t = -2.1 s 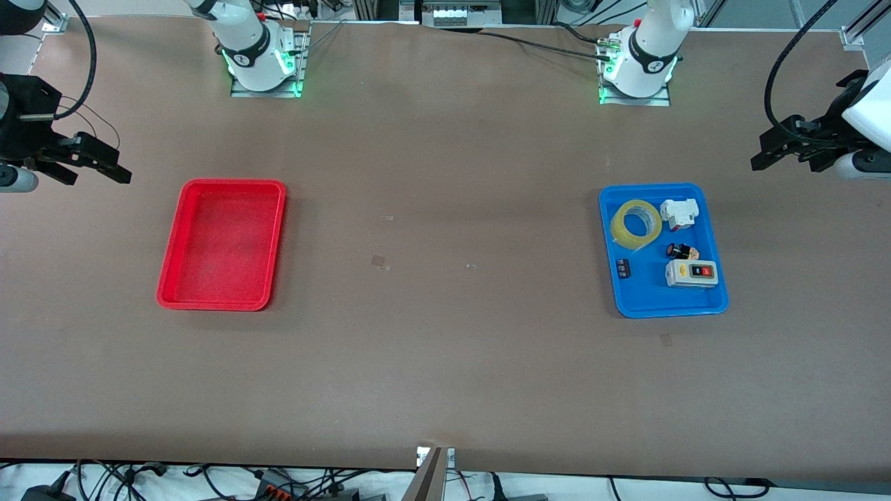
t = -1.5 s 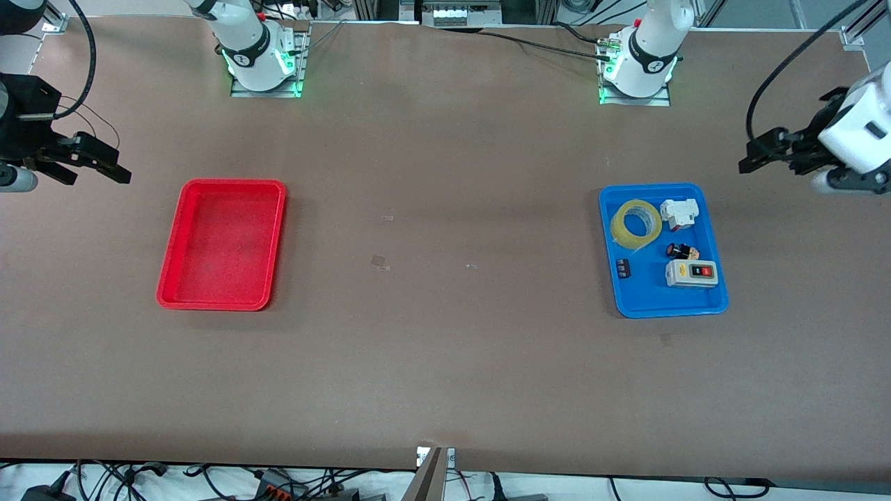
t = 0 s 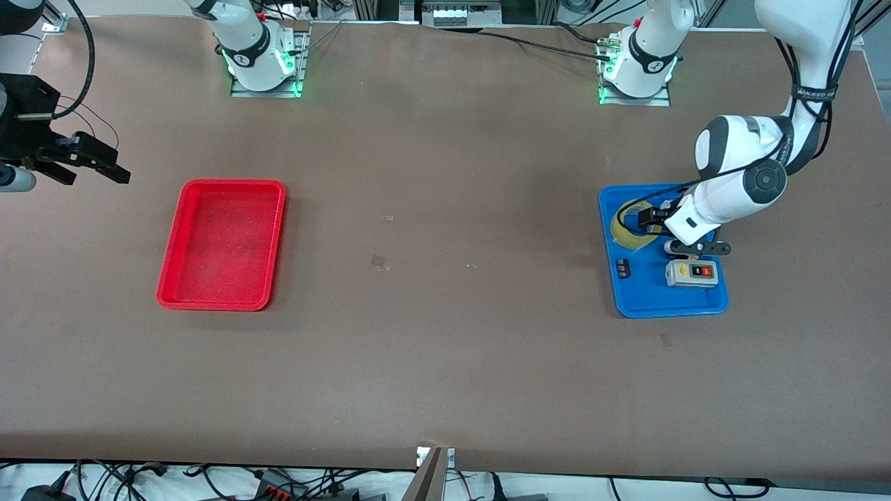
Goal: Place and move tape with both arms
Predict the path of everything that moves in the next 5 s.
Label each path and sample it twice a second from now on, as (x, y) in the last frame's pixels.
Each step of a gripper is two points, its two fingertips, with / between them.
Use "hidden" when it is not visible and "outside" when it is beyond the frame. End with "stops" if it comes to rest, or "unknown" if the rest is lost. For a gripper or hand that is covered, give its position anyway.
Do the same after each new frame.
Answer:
yellow tape roll: (636, 224) (634, 225) (641, 222) (525, 238) (484, 241) (451, 242) stops
robot's left gripper: (642, 222)/(677, 224) (648, 224)/(659, 224) (665, 219)/(672, 219) (545, 229)/(552, 227) (465, 232)/(471, 229) (453, 241)/(480, 227) (554, 249)/(588, 226) (648, 224)/(689, 206) (727, 188)/(775, 183) (763, 159)/(820, 161) (762, 148)/(819, 150)
robot's right gripper: (65, 176)/(119, 176) (67, 177)/(120, 177) (67, 177)/(121, 177) (60, 178)/(115, 178) (75, 191)/(125, 192) (92, 202)/(140, 203) (192, 234)/(230, 229) (352, 247)/(391, 241) (410, 240)/(446, 234) (412, 238)/(447, 233) (416, 247)/(435, 244)

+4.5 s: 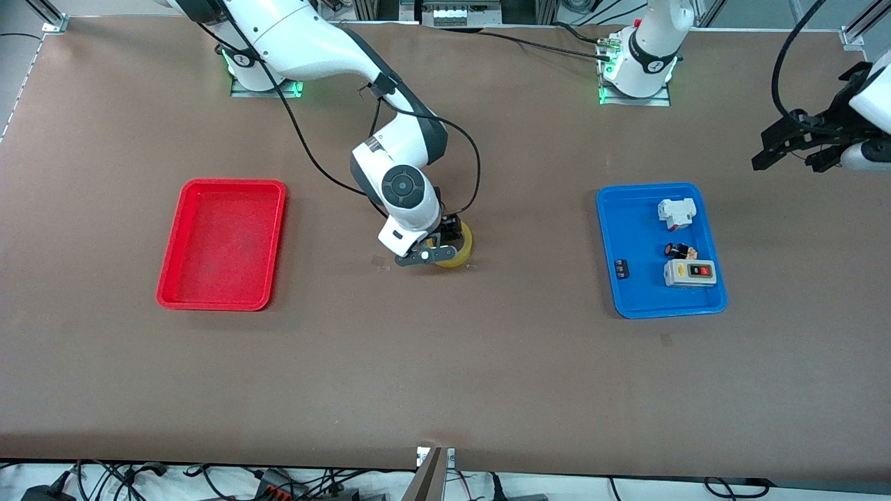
yellow tape roll: (448, 242) (448, 243) (444, 245) (368, 250) (281, 247) (200, 249) (222, 247) (231, 247) stops
robot's left gripper: (762, 161)/(820, 164) (762, 148)/(819, 150) (769, 154)/(825, 156) (764, 160)/(820, 162) (763, 161)/(820, 163) (768, 161)/(824, 163) (770, 163)/(826, 165) (776, 172)/(832, 173) stops
robot's right gripper: (412, 238)/(448, 233) (414, 246)/(437, 243) (421, 247)/(430, 246) (340, 247)/(350, 249) (240, 244)/(250, 245) (172, 245)/(180, 247) (198, 244)/(205, 246) (205, 239)/(212, 241) (189, 239)/(218, 245) (139, 241)/(183, 247) (81, 225)/(135, 227)

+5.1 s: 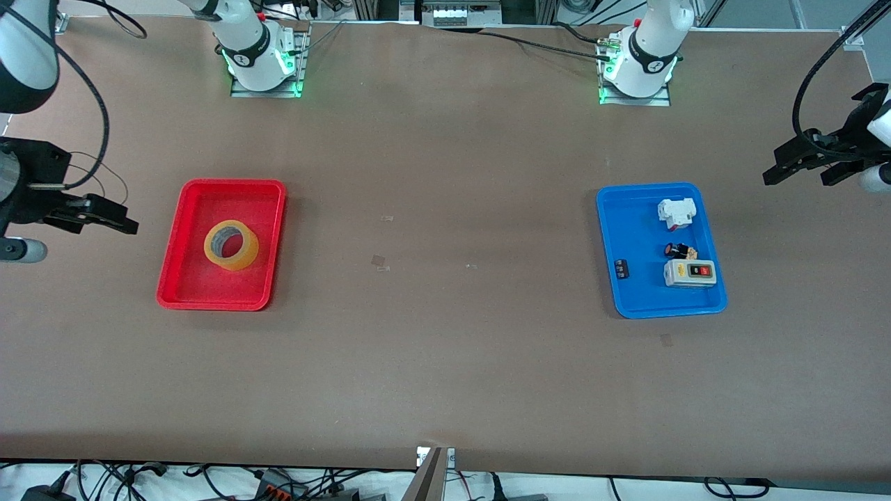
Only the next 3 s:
robot's right gripper: (74, 224)/(128, 227) (72, 223)/(124, 223) (74, 216)/(126, 217) (73, 207)/(126, 208) (78, 191)/(131, 192) (73, 193)/(127, 194) (66, 189)/(121, 191)

